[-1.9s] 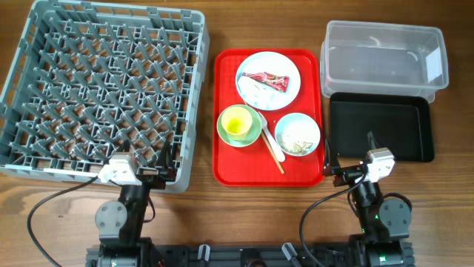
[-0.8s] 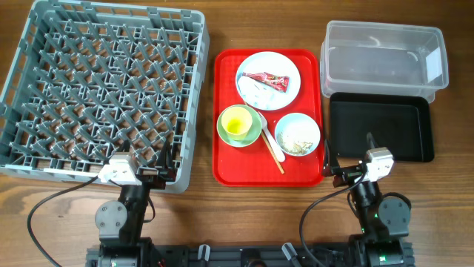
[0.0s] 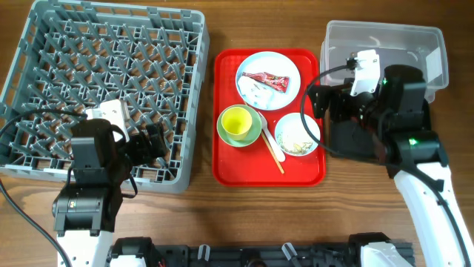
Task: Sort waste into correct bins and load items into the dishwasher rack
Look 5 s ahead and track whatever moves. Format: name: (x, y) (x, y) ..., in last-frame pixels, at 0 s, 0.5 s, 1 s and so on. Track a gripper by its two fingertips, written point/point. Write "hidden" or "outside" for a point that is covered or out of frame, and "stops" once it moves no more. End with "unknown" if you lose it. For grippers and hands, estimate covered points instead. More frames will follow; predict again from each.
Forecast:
red wrapper: (270, 81) (270, 81) (273, 90) (347, 56) (369, 52) (374, 58) (380, 64) hidden hidden (381, 65) (381, 63)
crumpled white napkin: (255, 90) (255, 90) (255, 90) (329, 51) (348, 49) (349, 59) (350, 68) stops
light blue bowl: (297, 134) (297, 134) (297, 134) (297, 134) (297, 134) (297, 134) (297, 134) (328, 115) (348, 106) (363, 101) (358, 104)
rice and food scraps: (298, 144) (298, 144) (298, 144) (298, 144) (298, 144) (298, 144) (298, 144) (330, 123) (348, 122) (361, 126) (361, 125)
robot's right gripper: (308, 87)/(343, 81) (249, 61)/(278, 48) (252, 87)/(258, 85) (325, 33)/(325, 33) (337, 39)/(369, 46) (268, 135)/(290, 134) (275, 138)/(277, 138) (303, 105)/(303, 105) (351, 102)/(351, 102) (375, 87)/(375, 87) (354, 102)/(354, 102)

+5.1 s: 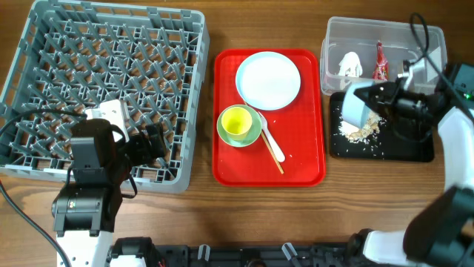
light blue bowl: (356, 105) (263, 80) (264, 85) stops
yellow cup: (236, 122) (236, 122) (236, 122) (236, 122) (232, 121) (216, 90) (206, 99) (206, 100) (206, 100) (182, 99) (158, 99)
robot's left gripper: (121, 134)/(160, 126) (121, 134)/(160, 126) (121, 134)/(160, 126) (121, 134)/(160, 126) (121, 134)/(160, 126) (170, 96)/(198, 101) (203, 95)/(212, 126) (192, 91)/(201, 119) (195, 94)/(202, 124) (197, 98)/(202, 121) (143, 109)/(158, 106)
robot's right gripper: (354, 91)/(354, 91) (254, 86)/(254, 86) (256, 92)/(259, 91) (252, 96)/(265, 92) (250, 125)/(250, 125) (231, 89)/(232, 89) (221, 96)/(221, 96) (221, 98)/(221, 98) (221, 99)/(221, 99) (221, 101)/(222, 101) (264, 92)/(273, 95)

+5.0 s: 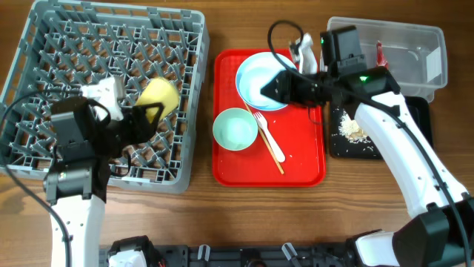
yellow cup: (158, 99) (120, 123) (129, 136) (128, 134) (128, 133) (128, 133) (128, 133) hidden hidden hidden (128, 133)
green bowl: (235, 129) (235, 129) (235, 129) (235, 129) (217, 116) (188, 94) (159, 72) (142, 68) (133, 76) (124, 84) (124, 84)
robot's left gripper: (143, 109)/(158, 106) (106, 137)/(125, 130) (105, 142)/(140, 128) (206, 90)/(241, 99) (250, 139)/(258, 142) (254, 138)/(254, 138) (175, 59)/(175, 59) (136, 69)/(136, 68) (80, 75)/(85, 63) (207, 55)/(240, 61) (259, 68)/(292, 76)
robot's right gripper: (264, 92)/(273, 95) (321, 101)/(332, 102) (320, 103)/(335, 104) (357, 83)/(388, 97) (356, 84)/(387, 97) (356, 85)/(387, 99) (356, 86)/(387, 99) (357, 86)/(386, 100) (356, 87)/(387, 101) stops

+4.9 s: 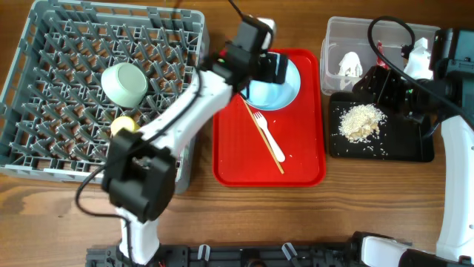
light blue bowl: (264, 86) (264, 86) (256, 87) (205, 55) (170, 41) (159, 49) (152, 54) stops
wooden chopstick: (264, 137) (264, 137) (261, 139) (261, 139) (261, 139) (261, 139) (261, 139) (261, 139) (254, 146) (253, 147) (257, 145)
robot's left gripper: (252, 59)/(286, 66) (270, 94)/(281, 97) (278, 98)/(278, 98) (210, 28)/(210, 28) (169, 33)/(169, 33) (128, 38)/(134, 26) (194, 87)/(230, 79) (234, 136)/(264, 127) (231, 142)/(257, 134) (251, 145)/(264, 142) (257, 145)/(257, 144)

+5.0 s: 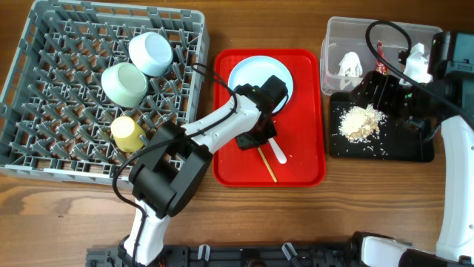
wooden chopstick: (257, 145) (224, 117) (173, 87) (177, 85) (180, 83) (181, 82) (181, 82) (181, 82) (181, 82) (181, 82) hidden
white plastic fork: (270, 139) (270, 139) (270, 139) (270, 139) (270, 139) (266, 139) (262, 140) (260, 141) (259, 142) (252, 143) (220, 139)
robot's left gripper: (257, 145)/(257, 144) (220, 103)/(220, 103) (175, 82)/(175, 82) (223, 98)/(244, 98) (256, 128)/(276, 129) (253, 127)/(267, 126) (254, 128)/(261, 128) (245, 122)/(255, 120) (250, 126)/(259, 125) (251, 122)/(255, 122) (163, 60)/(167, 60)

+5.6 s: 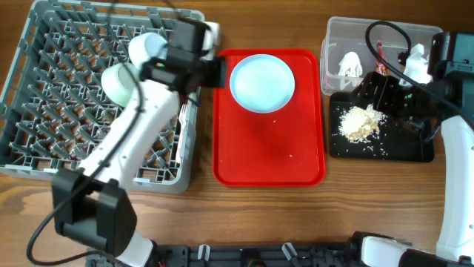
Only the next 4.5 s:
light blue plate: (262, 83) (262, 83) (250, 98) (253, 74) (232, 69) (212, 63) (191, 58) stops
robot's left gripper: (205, 66)/(226, 69) (265, 106)/(279, 119) (272, 122)/(272, 122) (277, 90)/(277, 90) (209, 40)/(209, 40) (183, 44)/(196, 40) (121, 105)/(160, 94) (121, 142)/(161, 134) (120, 150)/(160, 142) (121, 151)/(160, 143)
robot's right gripper: (351, 96)/(387, 112) (351, 96)/(387, 112) (351, 96)/(387, 112) (351, 96)/(387, 112) (351, 96)/(387, 112) (351, 96)/(387, 111) (314, 72)/(351, 74) (338, 130)/(380, 129) (344, 140)/(389, 137) (336, 134)/(380, 126)

